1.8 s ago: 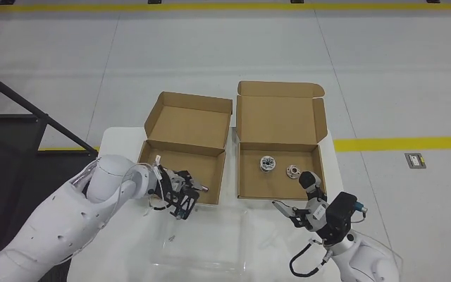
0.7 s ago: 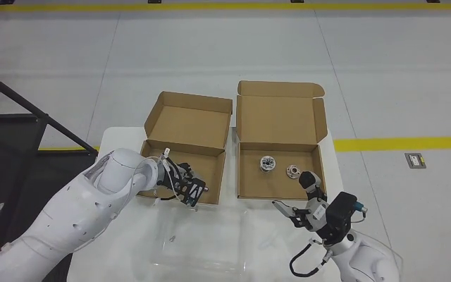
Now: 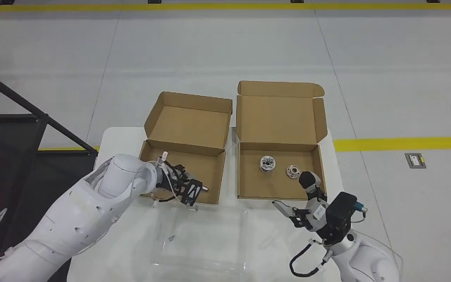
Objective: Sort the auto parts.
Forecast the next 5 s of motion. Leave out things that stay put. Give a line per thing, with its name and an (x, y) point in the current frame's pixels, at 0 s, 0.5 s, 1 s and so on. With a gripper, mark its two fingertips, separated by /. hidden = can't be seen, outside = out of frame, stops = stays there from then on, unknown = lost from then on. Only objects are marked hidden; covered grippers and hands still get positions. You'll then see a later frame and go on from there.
robot's left gripper: (191, 178)/(191, 179) (189, 176)/(189, 176) (200, 162)/(190, 180) (213, 174)/(196, 190) (209, 217)/(168, 228) (209, 219)/(170, 236) (207, 224)/(171, 249) (195, 222)/(164, 253) (195, 219)/(167, 252) (186, 214)/(163, 253) (184, 215)/(164, 253)

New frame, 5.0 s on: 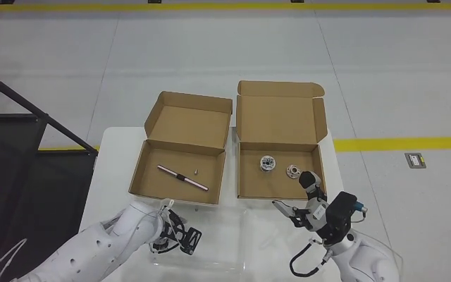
robot's left gripper: (184, 215)/(164, 253) (179, 227)/(170, 245) (181, 226)/(171, 251) (175, 226)/(168, 249) (171, 236)/(170, 241) (180, 233)/(179, 236) (194, 222)/(193, 225) (185, 216)/(184, 219) (185, 207)/(185, 210) (178, 193)/(178, 196) (193, 175)/(192, 179)

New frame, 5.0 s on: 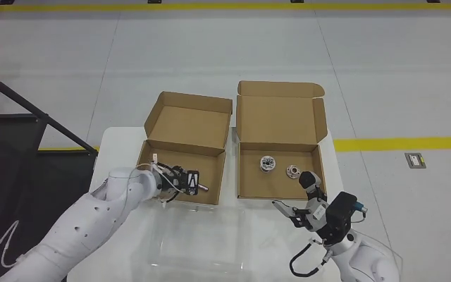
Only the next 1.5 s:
robot's left gripper: (193, 175)/(192, 179) (194, 169)/(193, 172) (191, 157)/(192, 178) (192, 147)/(193, 169)

